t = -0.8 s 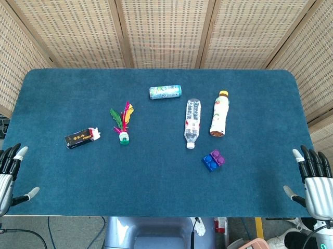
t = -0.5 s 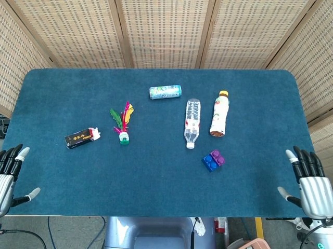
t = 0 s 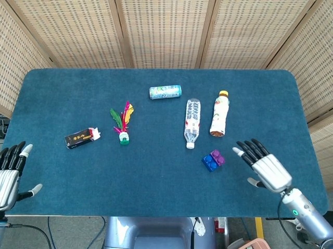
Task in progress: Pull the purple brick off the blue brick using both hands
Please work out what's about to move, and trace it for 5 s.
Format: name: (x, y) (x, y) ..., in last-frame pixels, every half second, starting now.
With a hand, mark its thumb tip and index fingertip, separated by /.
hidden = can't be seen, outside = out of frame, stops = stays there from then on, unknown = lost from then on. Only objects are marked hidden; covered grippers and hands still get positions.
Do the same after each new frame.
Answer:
blue brick: (210, 163) (210, 163) (210, 163) (210, 163) (196, 157) (171, 140) (157, 144) (149, 146) (147, 146) (139, 140) (121, 133)
purple brick: (217, 158) (217, 158) (217, 158) (219, 160) (207, 155) (182, 140) (168, 144) (161, 146) (158, 145) (166, 140) (185, 137)
left robot hand: (42, 185)/(32, 145) (47, 183)/(40, 143) (47, 181)/(40, 142) (46, 181)/(40, 143) (58, 173)/(54, 134) (108, 156)/(113, 118) (132, 154)/(139, 118) (144, 156)/(150, 128) (149, 157)/(152, 132) (140, 151)/(142, 129) (121, 144)/(124, 123)
right robot hand: (248, 179)/(233, 148) (228, 173)/(206, 149) (227, 170)/(206, 151) (224, 169)/(208, 153) (209, 164)/(198, 146) (181, 151)/(176, 129) (166, 154)/(163, 133) (158, 156)/(156, 135) (156, 156)/(154, 135) (163, 151)/(161, 130) (183, 148)/(180, 129)

